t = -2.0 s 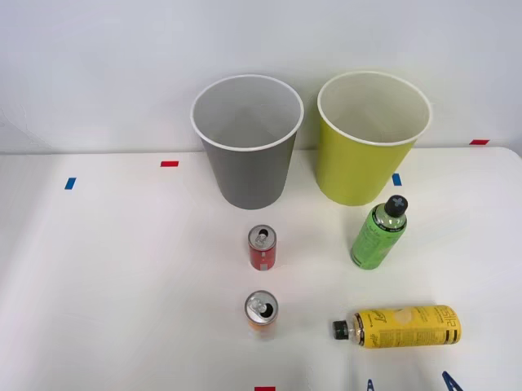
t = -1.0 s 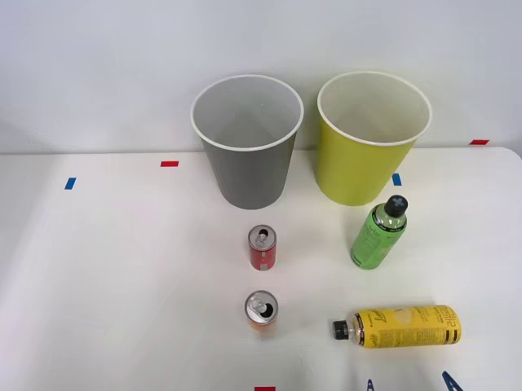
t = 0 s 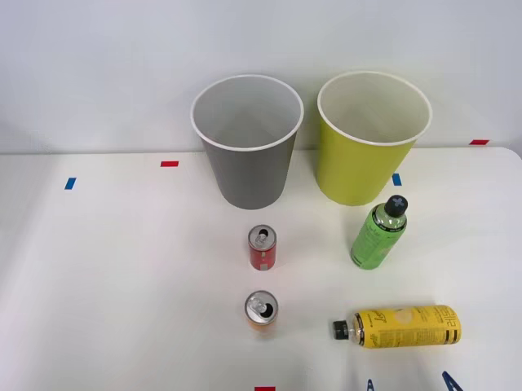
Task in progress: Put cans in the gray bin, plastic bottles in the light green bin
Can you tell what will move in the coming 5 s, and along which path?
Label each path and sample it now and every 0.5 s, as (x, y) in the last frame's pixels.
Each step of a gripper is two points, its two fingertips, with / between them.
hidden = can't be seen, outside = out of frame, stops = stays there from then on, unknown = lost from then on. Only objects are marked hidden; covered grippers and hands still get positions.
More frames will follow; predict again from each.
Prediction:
gripper: (369, 380)/(444, 372) (369, 380)/(444, 372) (369, 380)/(444, 372) (369, 380)/(444, 372) (373, 382)/(446, 371) (401, 377)/(476, 351) (399, 356)/(459, 315) (402, 348)/(440, 290) (416, 360)/(434, 295) (422, 371)/(426, 301) (410, 376)/(411, 304)

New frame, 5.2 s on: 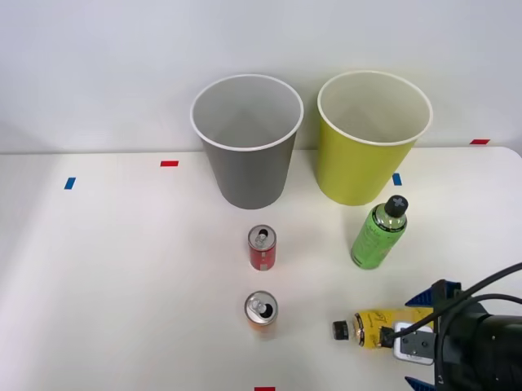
yellow plastic bottle: (401, 327) (401, 327) (401, 327) (401, 327) (401, 327) (402, 324) (405, 321) (404, 316) (378, 303) (352, 273) (342, 209)
gripper: (405, 378)/(405, 305) (406, 370)/(400, 297) (402, 363)/(394, 291) (405, 363)/(390, 292) (393, 366)/(378, 295) (383, 353)/(376, 300) (379, 342)/(378, 305) (378, 335)/(378, 300) (355, 316)/(365, 283) (327, 275)/(354, 246) (315, 201)/(359, 175)

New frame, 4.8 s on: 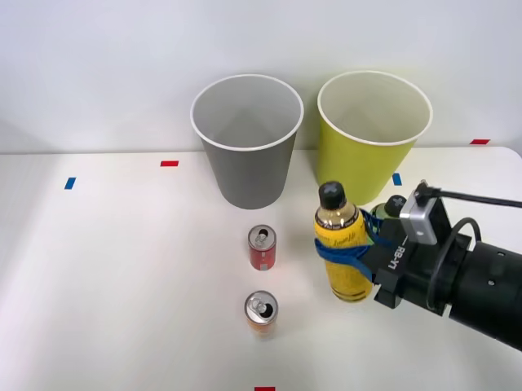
yellow plastic bottle: (343, 246) (344, 154) (378, 69) (394, 20) (386, 21) (365, 57) (348, 132) (356, 137) (364, 142) stops
gripper: (315, 241)/(352, 209) (319, 140)/(370, 124) (362, 43)/(415, 39) (386, 0)/(433, 0) (373, 1)/(413, 0) (352, 2)/(398, 0) (348, 6)/(405, 2) (378, 30)/(443, 12) (409, 54)/(480, 21) (423, 110)/(496, 84) (434, 172)/(508, 155)

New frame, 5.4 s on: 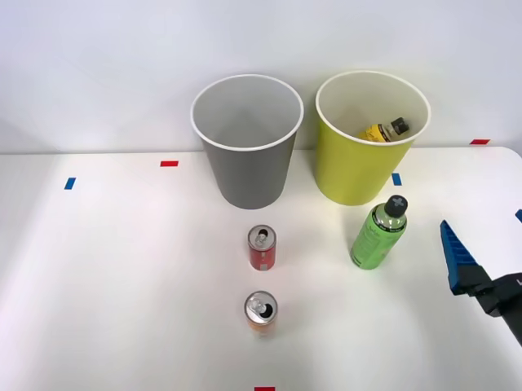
gripper: (443, 222)/(517, 212) (446, 237)/(520, 228) (449, 250)/(520, 241) (444, 272)/(517, 260) (430, 318)/(502, 302) (416, 361)/(488, 343) (406, 389)/(477, 375) outside outside outside outside

